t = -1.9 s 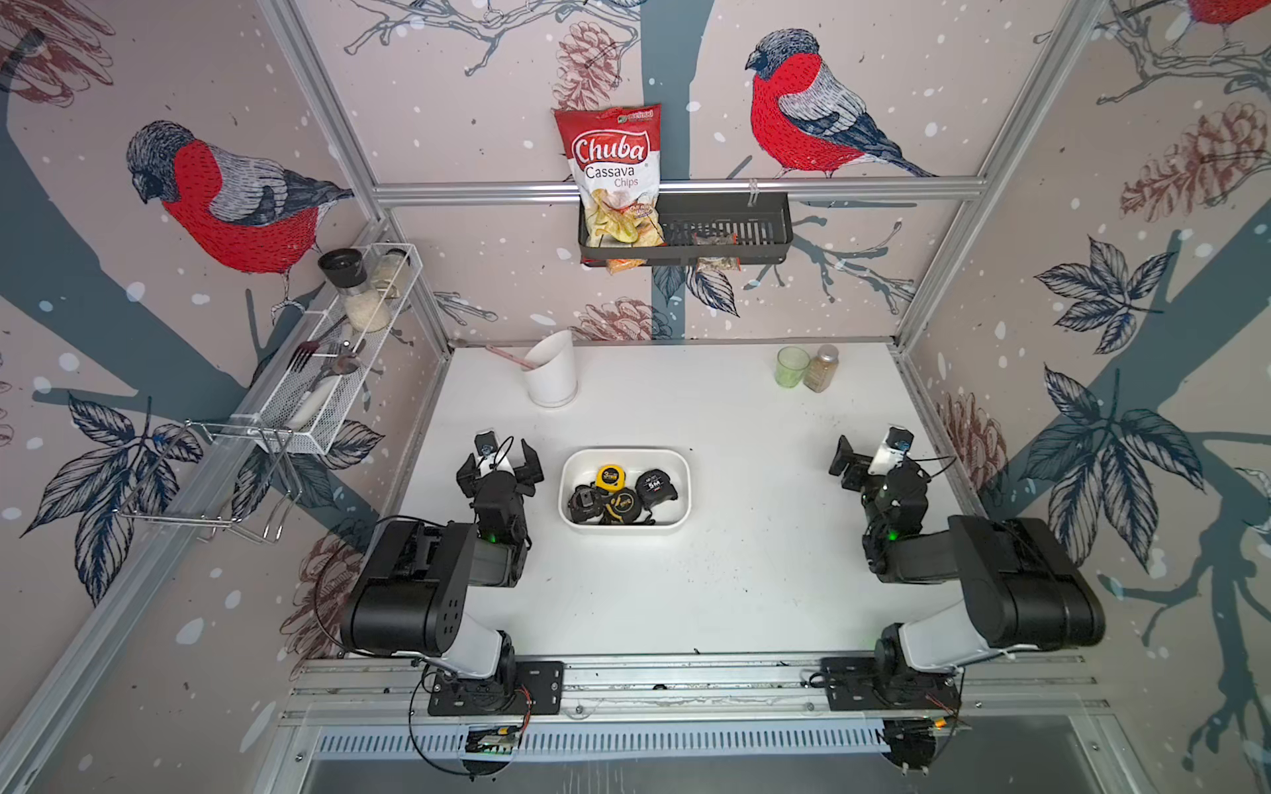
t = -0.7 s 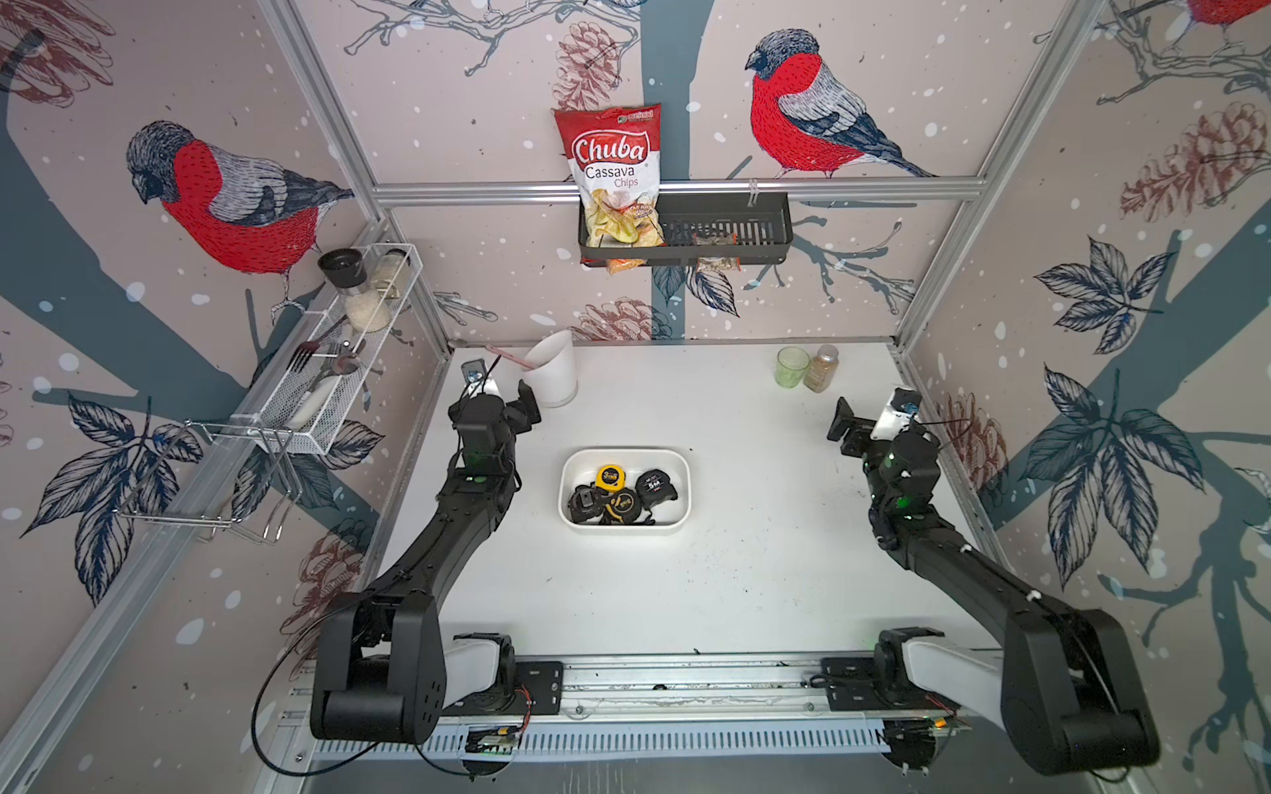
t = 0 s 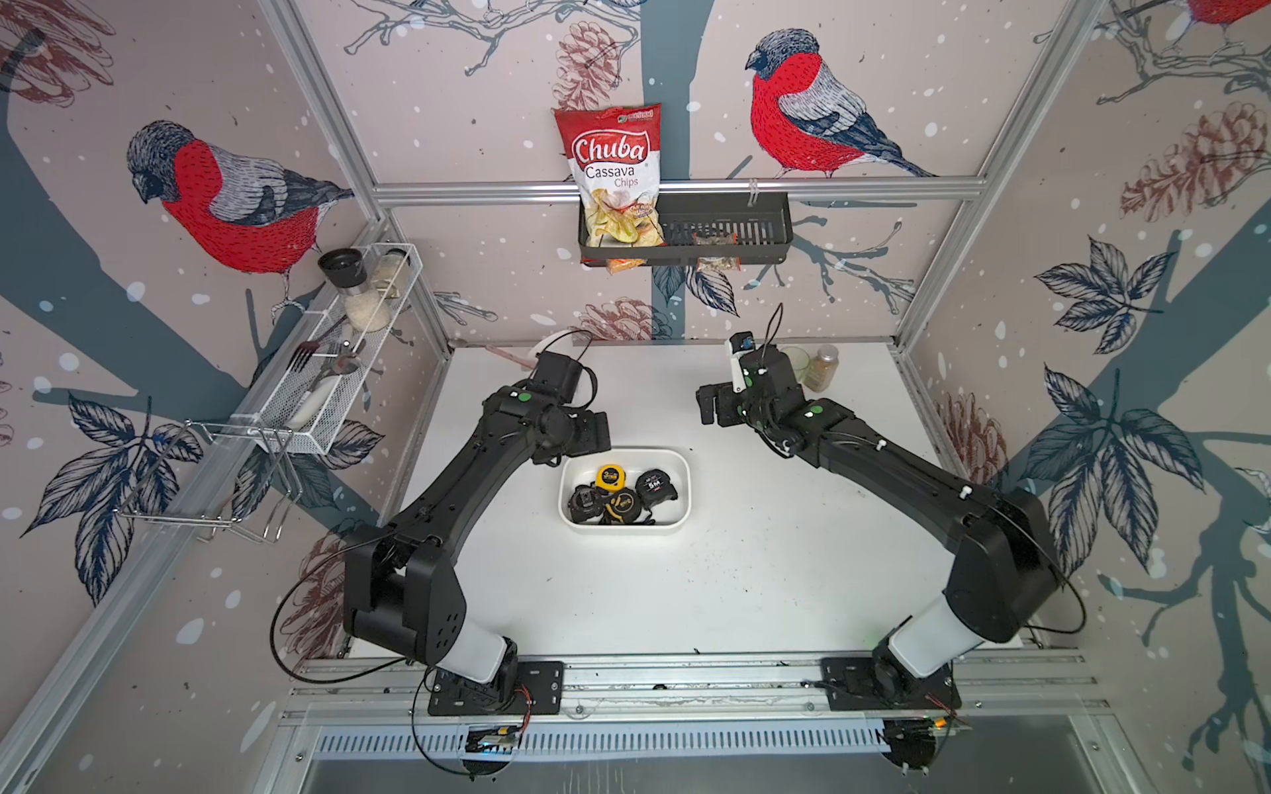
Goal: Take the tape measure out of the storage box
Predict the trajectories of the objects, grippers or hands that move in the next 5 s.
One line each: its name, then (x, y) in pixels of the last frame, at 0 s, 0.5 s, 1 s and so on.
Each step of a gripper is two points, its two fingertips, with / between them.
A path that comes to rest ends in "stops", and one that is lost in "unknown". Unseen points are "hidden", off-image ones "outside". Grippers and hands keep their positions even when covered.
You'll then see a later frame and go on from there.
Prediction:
yellow tape measure: (610, 478) hidden (610, 478) (609, 462) (608, 436) (645, 409) (682, 392) (694, 390) (700, 394) (704, 396) (716, 399)
robot's left gripper: (562, 450)/(607, 441) (589, 487)/(634, 483) (590, 470)/(632, 475) (599, 477)/(623, 479) (588, 423)/(617, 422) (648, 418)/(671, 401) (673, 394)/(692, 373) (689, 396)/(707, 374) (692, 400)/(711, 378) (695, 401)/(713, 378) (689, 394)/(713, 363)
robot's right gripper: (697, 394)/(744, 387) (694, 412)/(740, 400) (711, 407)/(758, 398) (713, 404)/(761, 398) (704, 413)/(749, 407) (706, 416)/(738, 418) (692, 401)/(717, 402) (692, 402)/(713, 403) (692, 395)/(707, 395) (695, 392)/(701, 392) (713, 383)/(722, 384)

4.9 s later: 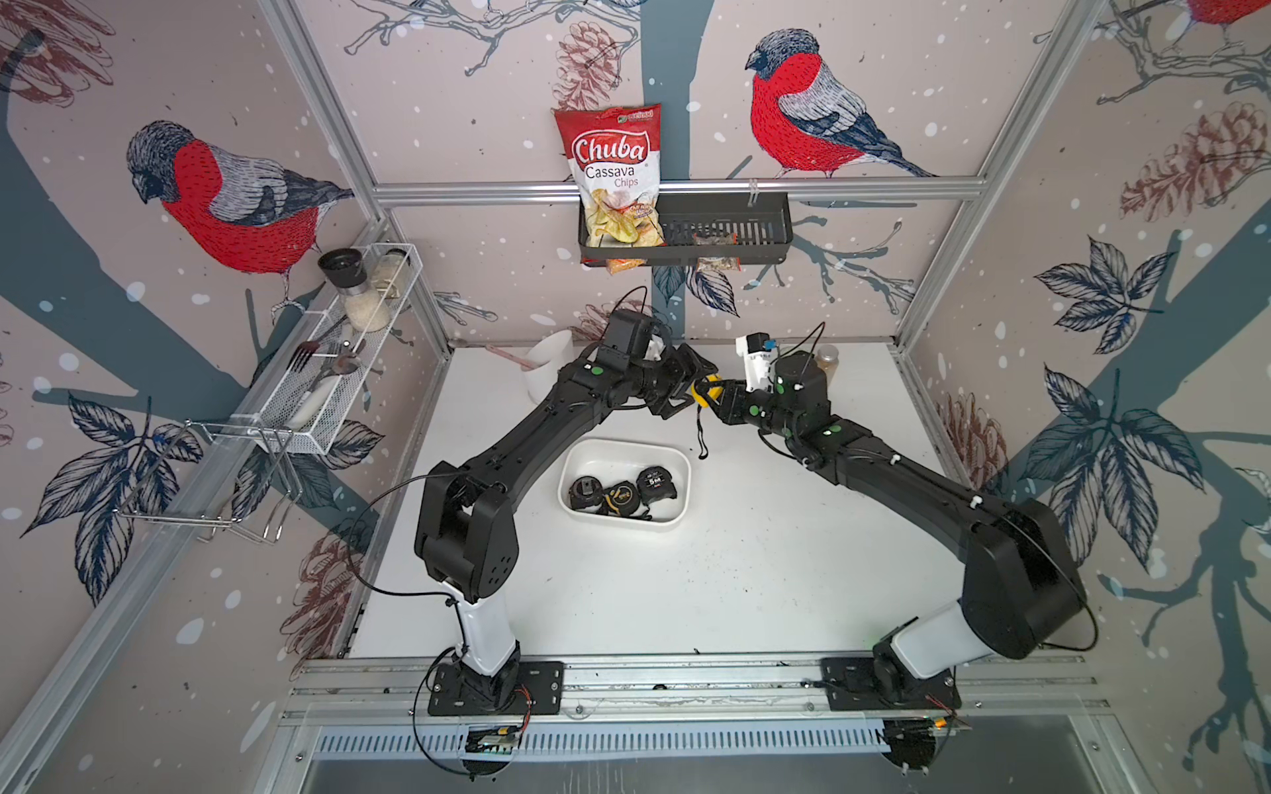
yellow tape measure: (707, 393) (753, 423) (749, 444) (747, 461) stops
large dark grey tape measure: (655, 482) (655, 482) (655, 482) (655, 482) (655, 482) (655, 482) (657, 484) (660, 461) (664, 422) (680, 399) (694, 397)
robot's left gripper: (694, 398)/(716, 368) (652, 403)/(685, 374) (626, 419)/(671, 404) (608, 437)/(655, 430) (608, 440)/(655, 437) (623, 463)/(669, 470) (637, 480)/(681, 485) (644, 476)/(676, 479) (636, 420)/(670, 412) (675, 400)/(701, 377) (682, 408)/(707, 383)
robot's right gripper: (700, 386)/(709, 386) (742, 422)/(751, 426) (735, 451)/(743, 457) (734, 452)/(753, 467) (741, 448)/(773, 474) (763, 412)/(799, 437) (764, 413)/(799, 437) (769, 411)/(804, 435) (737, 433)/(770, 446) (701, 416)/(729, 418) (681, 397)/(706, 397)

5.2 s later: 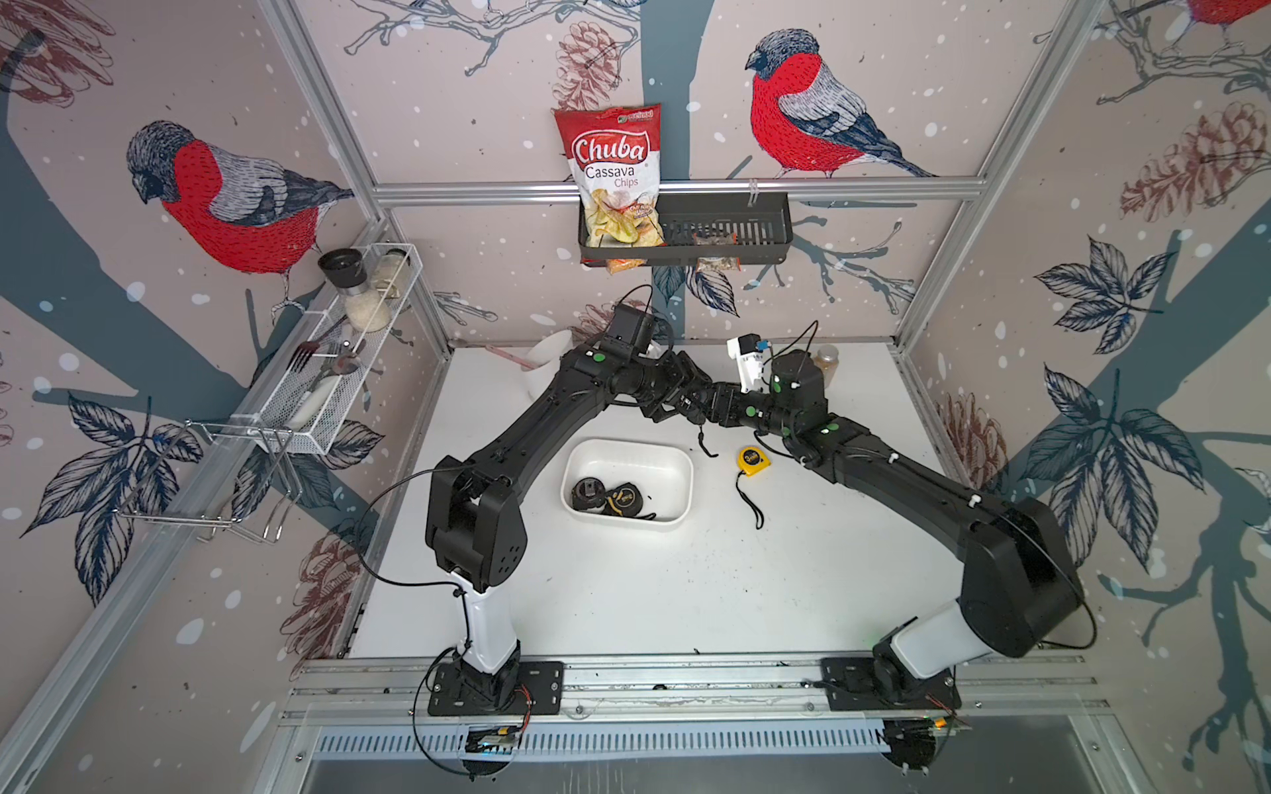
large dark grey tape measure: (697, 399) (701, 399) (747, 403) (760, 432) (773, 461) (782, 475) (789, 479) (798, 488) stops
robot's left gripper: (686, 407)/(710, 382) (689, 403)/(713, 378) (663, 403)/(696, 372) (605, 431)/(652, 422) (599, 456)/(647, 454) (595, 461)/(642, 463) (595, 460)/(642, 463) (594, 462)/(641, 465) (593, 482)/(639, 492) (610, 500)/(654, 513) (626, 499)/(651, 506)
robot's right gripper: (686, 393)/(699, 393) (690, 390)/(704, 390) (741, 394)/(754, 398) (795, 458)/(807, 470) (776, 463)/(787, 476) (771, 464)/(784, 477) (776, 471)/(798, 491) (786, 469)/(817, 496) (795, 435)/(828, 461) (789, 429)/(823, 456) (787, 434)/(817, 458)

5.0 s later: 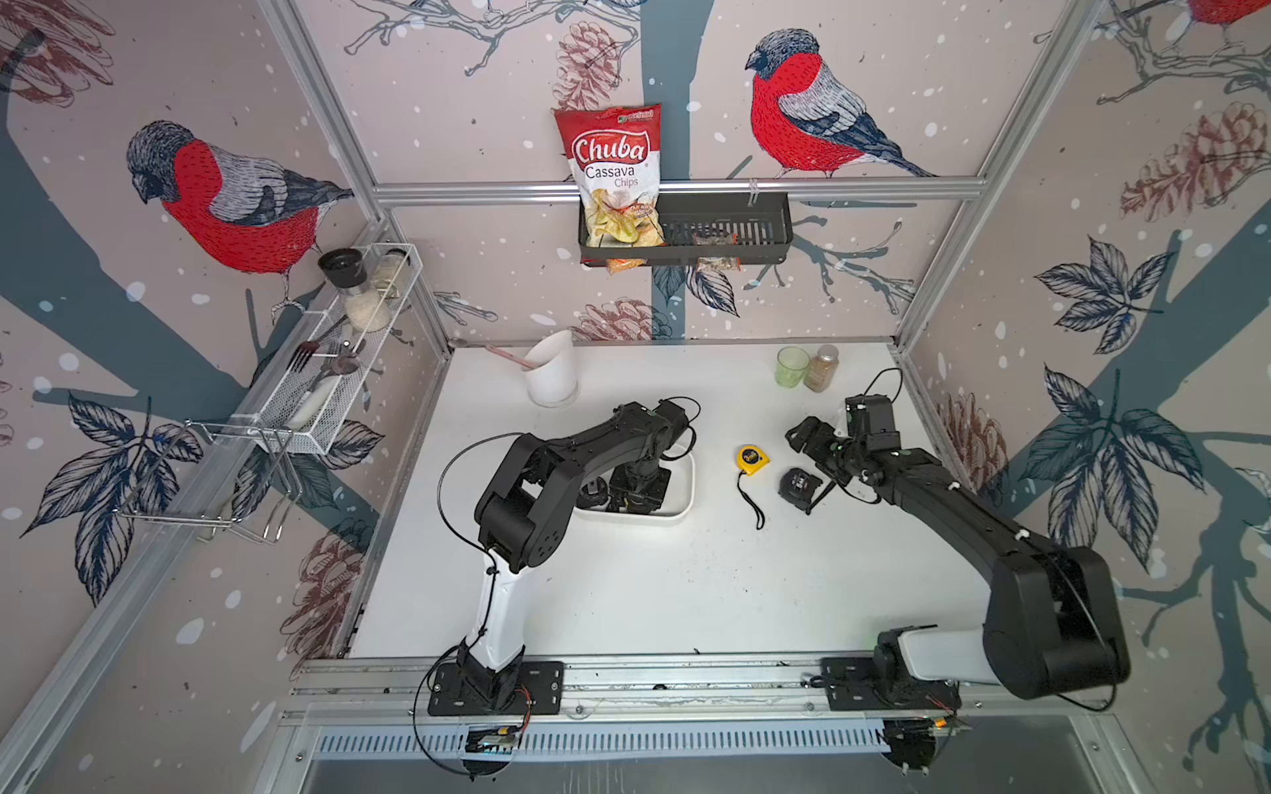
black and yellow tape measure: (632, 498) (659, 411) (701, 393) (711, 395) (713, 395) (727, 385) (753, 441) (756, 461) (749, 481) (751, 496) (753, 496)
robot's left gripper: (626, 499)/(651, 506) (647, 410)/(680, 409) (697, 403)/(721, 382) (706, 406)/(727, 381) (710, 403)/(729, 377) (704, 399)/(729, 361) (637, 389)/(673, 362) (610, 418)/(651, 399) (596, 428)/(640, 414) (584, 434)/(630, 431) (580, 448)/(625, 453)
robot's right gripper: (787, 434)/(817, 458) (754, 437)/(781, 454) (716, 411)/(741, 417) (702, 396)/(728, 399) (702, 390)/(712, 391) (717, 386)/(731, 388) (744, 441)/(758, 446) (743, 451)/(756, 458) (743, 507)/(756, 513) stops

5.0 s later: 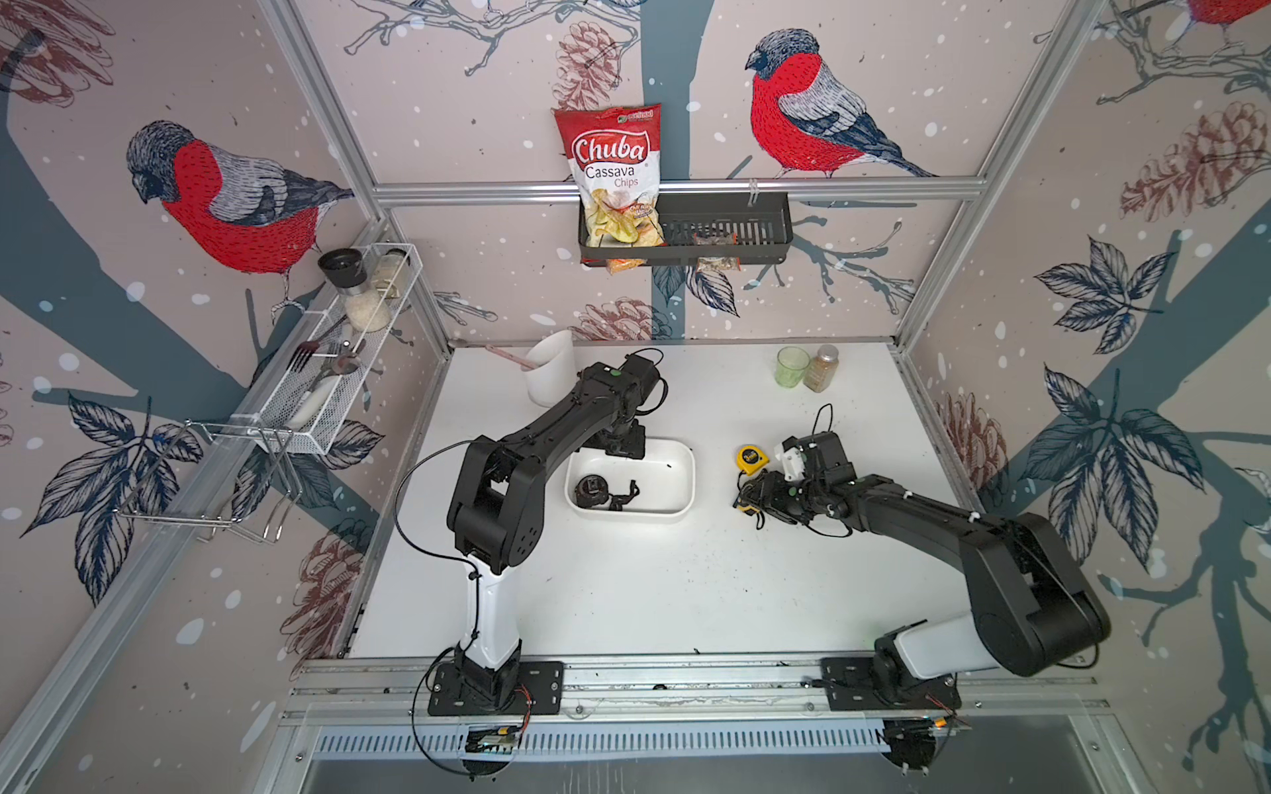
robot's left gripper: (580, 448)/(625, 453) (579, 448)/(625, 454) (578, 455)/(623, 461) (579, 469)/(623, 479) (579, 485)/(622, 495) (602, 485)/(621, 488) (595, 471)/(637, 479) (593, 485)/(635, 495) (599, 494)/(643, 502) (589, 499)/(633, 509) (585, 508)/(619, 513)
robot's right gripper: (745, 501)/(759, 508) (750, 505)/(773, 516) (751, 502)/(787, 519) (752, 472)/(787, 489) (756, 462)/(791, 480) stops

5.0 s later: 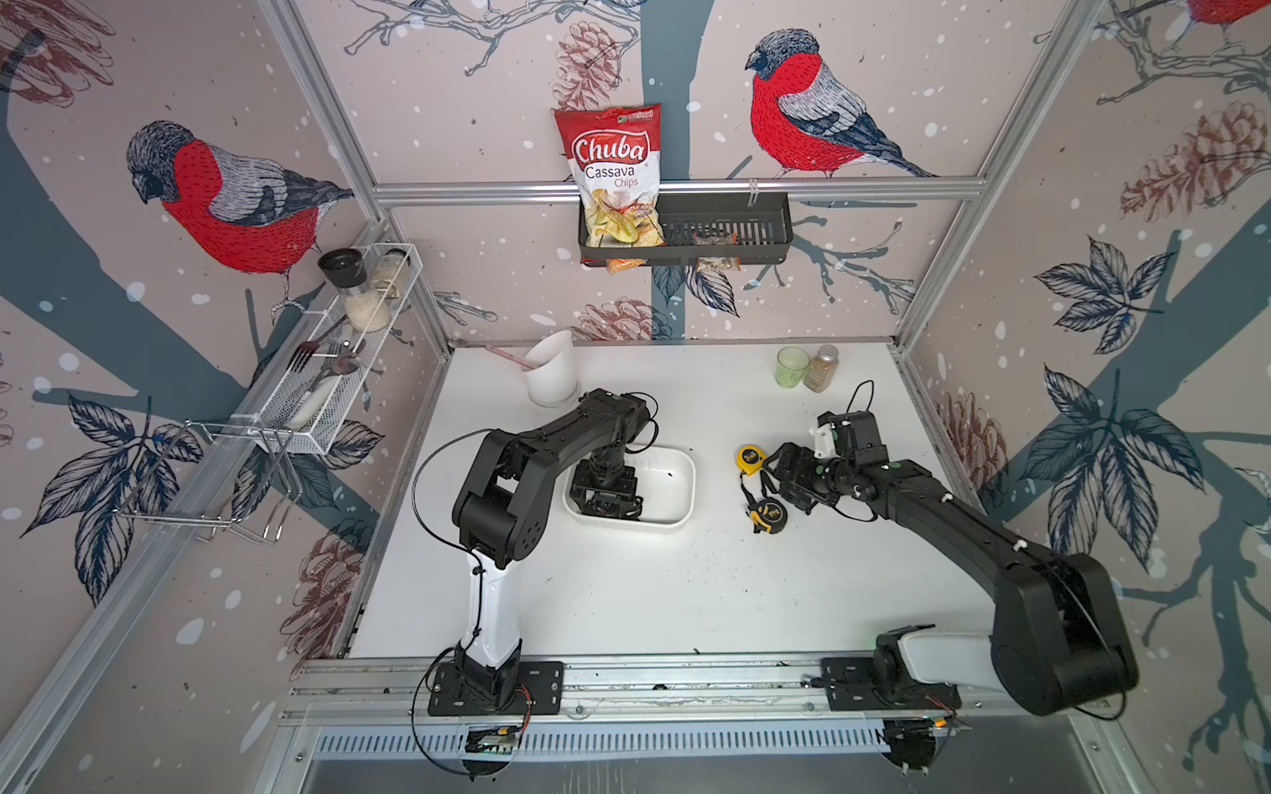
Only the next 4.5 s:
small black tape measure: (602, 500) (606, 494) (606, 493) (606, 492) (606, 490) (614, 466) (644, 445) (687, 413) (701, 381) (703, 355)
robot's left gripper: (585, 508)/(619, 513) (609, 491)/(611, 491) (598, 484)/(615, 487) (578, 491)/(623, 498) (595, 492)/(621, 495) (599, 467)/(629, 469) (625, 439)/(654, 433) (681, 409)/(698, 395) (700, 371)/(710, 360) (702, 344)/(713, 342)
robot's right gripper: (764, 464)/(797, 482) (763, 458)/(795, 476) (762, 459)/(794, 477) (762, 459)/(794, 476) (762, 457)/(794, 474) (762, 454)/(793, 470) (755, 448)/(784, 464) (745, 426)/(766, 440) (759, 396)/(764, 415) (764, 370)/(752, 403)

